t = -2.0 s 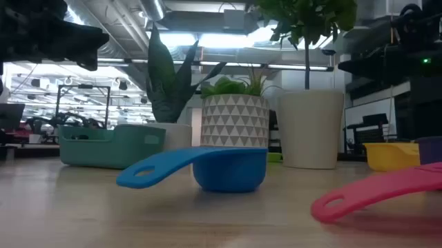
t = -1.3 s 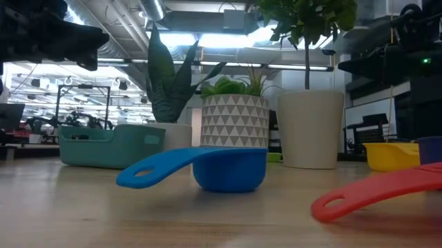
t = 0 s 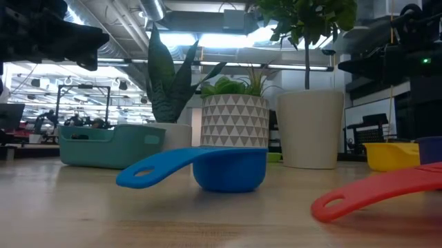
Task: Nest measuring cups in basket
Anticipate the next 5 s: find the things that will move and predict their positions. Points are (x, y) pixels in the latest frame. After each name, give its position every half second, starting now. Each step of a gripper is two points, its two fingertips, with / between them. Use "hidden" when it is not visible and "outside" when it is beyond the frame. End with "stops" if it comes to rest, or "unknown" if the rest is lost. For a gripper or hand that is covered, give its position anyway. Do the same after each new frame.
robot's left gripper: (108, 36)/(102, 32) (112, 40)/(108, 36) (116, 44)/(107, 35) (120, 50)/(110, 36) (114, 27)/(98, 7) (118, 22)/outside (79, 6)/outside (27, 38)/outside (37, 60)/(29, 13) outside outside

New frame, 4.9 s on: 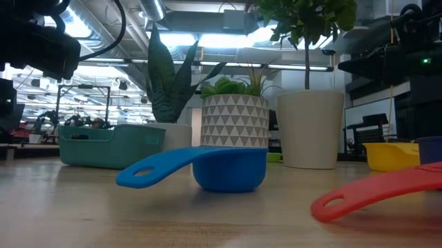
teal measuring cup: hidden hidden hidden hidden hidden (19, 125) (41, 110) (47, 117) (39, 123) (30, 125) (24, 139)

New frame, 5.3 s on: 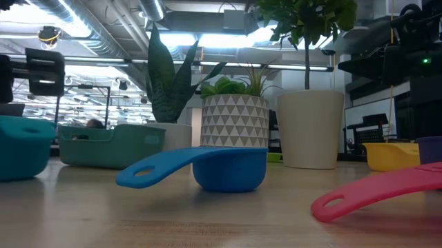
robot's left gripper: outside outside outside outside outside (139, 26)/(133, 22) (147, 34)/(143, 31) (150, 38)/(147, 35) stops
robot's right gripper: (338, 74)/(339, 72) (338, 74)/(339, 72) (338, 74)/(339, 72) (338, 74)/(339, 72) (338, 74)/(339, 72) (338, 74)/(339, 72) (338, 74)/(339, 72) (344, 56)/(339, 64) (355, 18)/(348, 31) outside/(356, 10) (364, 30)/(362, 48)

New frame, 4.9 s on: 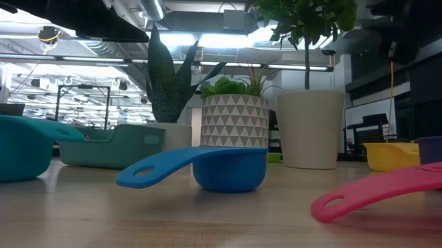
yellow measuring cup: (395, 156) (395, 156) (395, 156) (395, 156) (395, 156) (392, 156) (394, 156) (396, 156) (397, 156) (399, 155) (401, 146)
robot's right gripper: (368, 21)/(364, 40) (377, 79)/(378, 93) (372, 116)/(377, 124) (371, 138)/(377, 142) (372, 152)/(378, 154) (363, 157)/(369, 158) (372, 154)/(378, 156) (382, 151)/(387, 154) (383, 159)/(387, 160) (393, 170)/(394, 170) (396, 164)/(396, 164)

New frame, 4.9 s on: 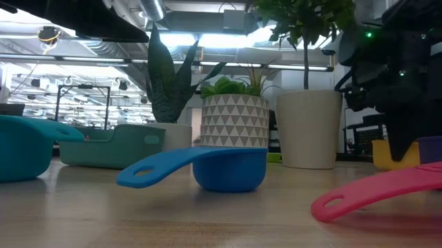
yellow measuring cup: (401, 154) (402, 118) (370, 62) (253, 41) (204, 55) (184, 52) (163, 48) (159, 50) (169, 60) (173, 63) (176, 65)
robot's left gripper: (150, 38)/(147, 35) (150, 38)/(147, 35) (150, 38)/(147, 35) (149, 40)/(148, 36) (145, 27)/(142, 7) (142, 29)/(142, 1) (133, 43)/(140, 15) (132, 43)/(140, 15) (133, 52)/(144, 26) (143, 51)/(153, 25) (148, 52)/(158, 27)
robot's right gripper: (396, 169)/(397, 169) (390, 124)/(390, 125) (349, 69)/(349, 70) (234, 41)/(234, 42) (196, 61)/(196, 62) (174, 76)/(174, 76) (154, 59)/(154, 59) (157, 62)/(157, 62) (170, 73)/(169, 73) (173, 76)/(172, 76) (178, 80)/(178, 80)

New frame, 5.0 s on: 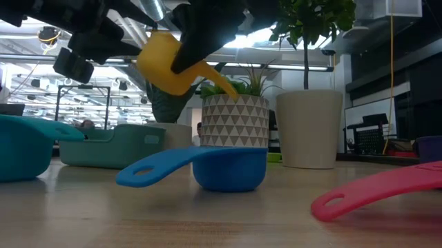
yellow measuring cup: (176, 65) (183, 70) (189, 76) (191, 76) (191, 76) (191, 76) (191, 76) (191, 76) (188, 80) (178, 51) (124, 22)
robot's left gripper: (148, 52)/(158, 27) (151, 60)/(163, 34) (159, 64)/(170, 39) (162, 62)/(171, 41) (163, 61)/(170, 44) (165, 57)/(168, 49) (166, 54)/(166, 52) (166, 53)/(166, 53) (163, 59)/(163, 59) (158, 34)/(158, 33) outside
robot's right gripper: (178, 80)/(178, 80) (187, 85)/(186, 85) (193, 89)/(192, 89) (193, 89)/(192, 89) (193, 89)/(192, 88) (194, 89)/(193, 89) (194, 89)/(194, 89) (195, 89)/(191, 88) (197, 81)/(188, 81) (270, 26)/(252, 37) (327, 29)/(308, 42)

